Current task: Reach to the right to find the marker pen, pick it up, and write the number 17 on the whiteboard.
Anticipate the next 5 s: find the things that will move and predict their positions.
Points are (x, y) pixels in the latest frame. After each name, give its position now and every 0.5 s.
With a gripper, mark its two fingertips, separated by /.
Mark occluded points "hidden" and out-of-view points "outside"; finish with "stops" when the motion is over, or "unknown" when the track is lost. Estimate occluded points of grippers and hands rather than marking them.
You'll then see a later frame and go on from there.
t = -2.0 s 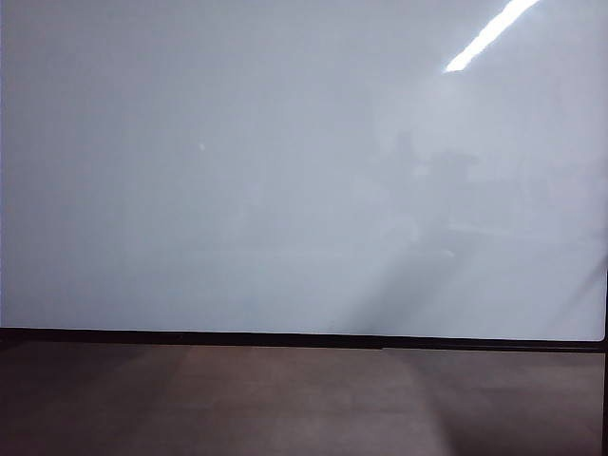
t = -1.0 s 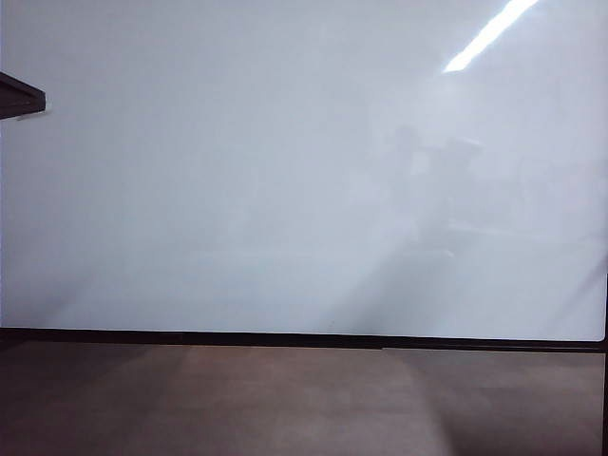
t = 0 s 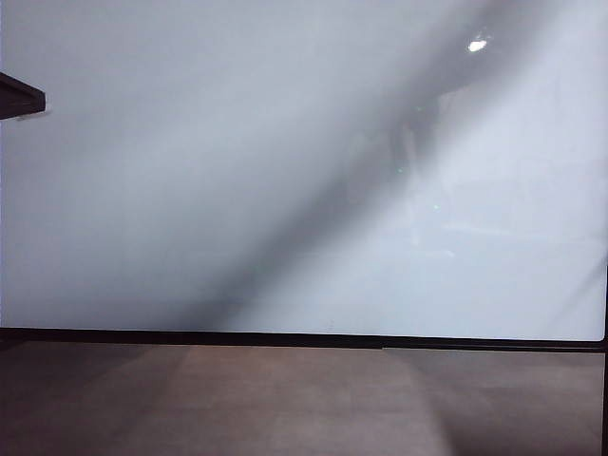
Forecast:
robot's left gripper: (89, 153)/(89, 153) (88, 156)/(88, 156) (88, 158)/(88, 158) (88, 158)/(88, 158) (88, 158)/(88, 158) (88, 157)/(88, 157) (88, 157)/(88, 157) (88, 157)/(88, 157) (87, 158)/(87, 158) (73, 162)/(73, 162) outside

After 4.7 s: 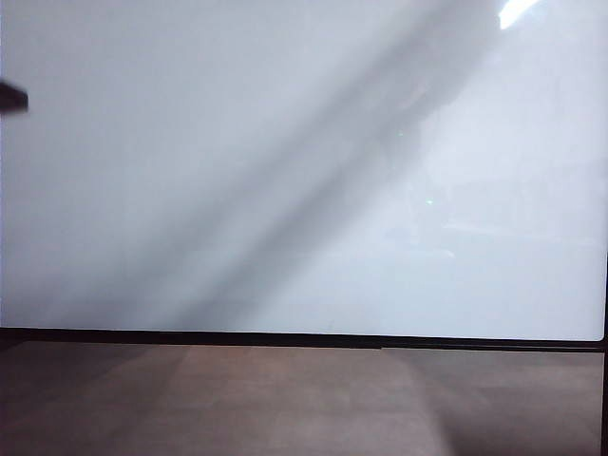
robot's left gripper: (71, 153)/(71, 153) outside outside stops

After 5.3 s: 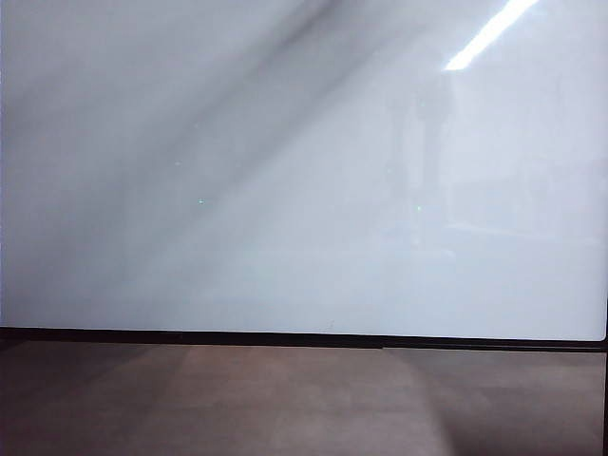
robot's right gripper: outside outside outside outside outside (446, 18)/(453, 21) (447, 18)/(454, 21) outside outside outside outside

